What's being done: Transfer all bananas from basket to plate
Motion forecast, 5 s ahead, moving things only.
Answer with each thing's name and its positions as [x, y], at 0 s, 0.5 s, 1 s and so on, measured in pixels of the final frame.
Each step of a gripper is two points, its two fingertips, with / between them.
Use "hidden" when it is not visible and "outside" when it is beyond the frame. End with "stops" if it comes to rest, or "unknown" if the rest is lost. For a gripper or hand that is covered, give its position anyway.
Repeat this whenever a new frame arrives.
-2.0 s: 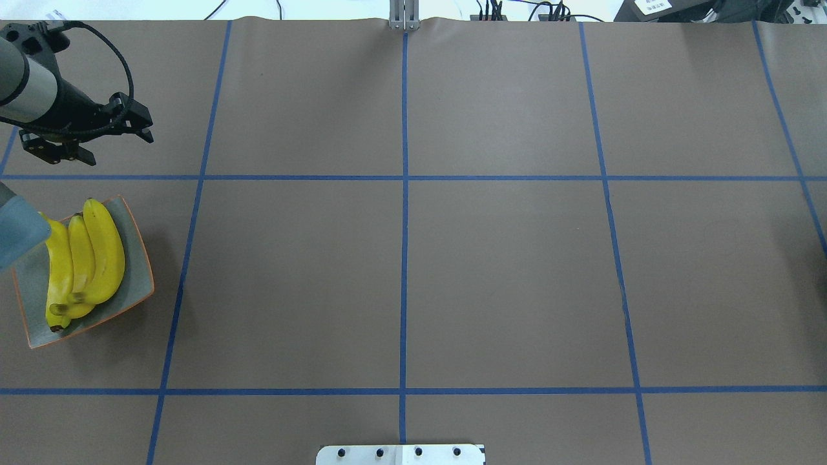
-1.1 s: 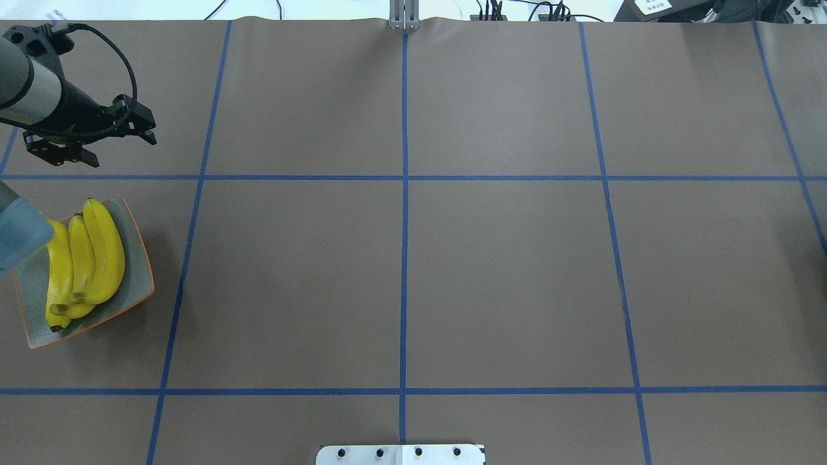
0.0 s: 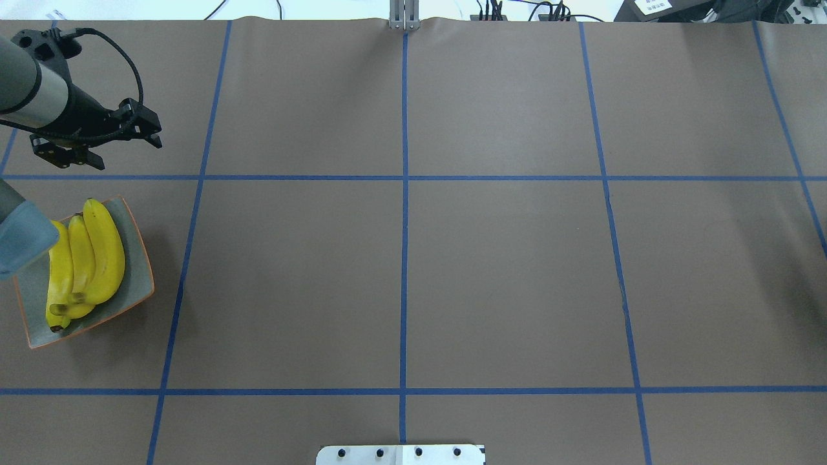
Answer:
single yellow banana: hidden [762, 150] [676, 161] [568, 176] [513, 186] [459, 196] [441, 216] [438, 223] stops
robot's left gripper: [105, 164]/[158, 145] [137, 168]/[187, 151] [208, 163]/[255, 143] [254, 158]/[298, 126] [293, 160]/[331, 115] [340, 215]/[380, 174] [373, 239]/[415, 201] [388, 253]/[432, 218] [405, 261]/[450, 227] [427, 259]/[464, 232] [437, 257]/[465, 237]
robot's right gripper: outside [778, 121]/[794, 122] [637, 119]/[656, 124] [530, 141]/[550, 148] [474, 149]/[495, 158] [446, 157]/[466, 166] [426, 176]/[447, 184] [422, 181]/[443, 189] stops

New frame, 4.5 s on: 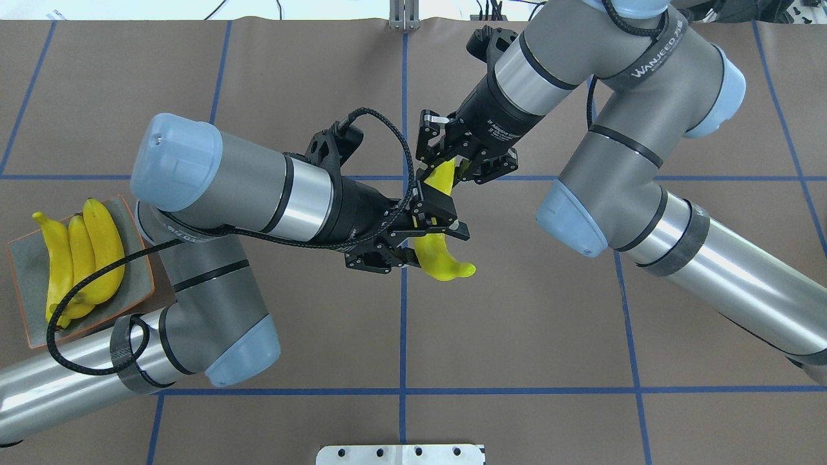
single yellow banana: [438, 223] [441, 224] [438, 225] [429, 219] [367, 203] [267, 180] [194, 179] [124, 182] [122, 212] [117, 239] [120, 244]
robot's left gripper: [429, 259]/[464, 233] [437, 257]/[464, 238] [437, 255]/[456, 242] [432, 256]/[451, 242] [394, 262]/[412, 249] [272, 222]/[288, 214] [166, 217]/[181, 206] [128, 218]/[141, 201] [129, 246]/[143, 231] [123, 272]/[138, 258] [110, 280]/[132, 260]
robot's right gripper: [420, 180]/[442, 189] [419, 181]/[441, 189] [416, 179]/[445, 190] [406, 165]/[462, 188] [437, 117]/[491, 145] [492, 86]/[542, 117] [518, 90]/[566, 119] [522, 92]/[570, 119] stops

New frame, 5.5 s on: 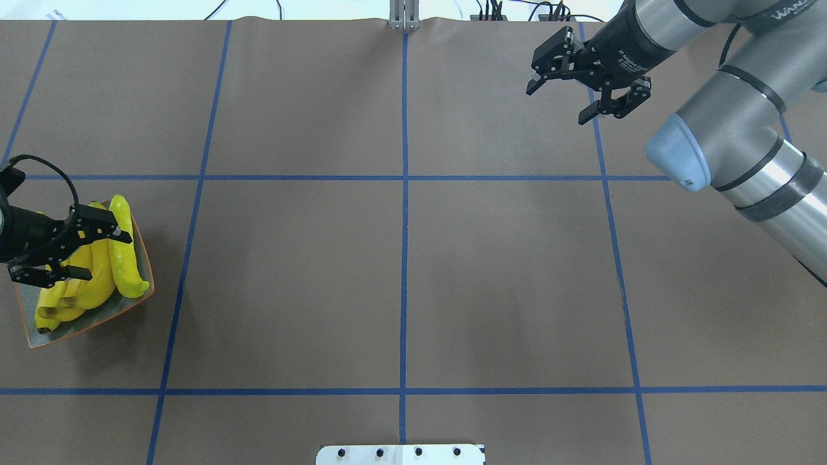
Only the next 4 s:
robot's left gripper: [90, 272]/[128, 239] [35, 209]/[77, 180] outside outside outside outside outside stops
robot's right gripper: [531, 93]/[579, 119] [593, 87]/[640, 106] [711, 119]/[759, 122] outside outside outside stops

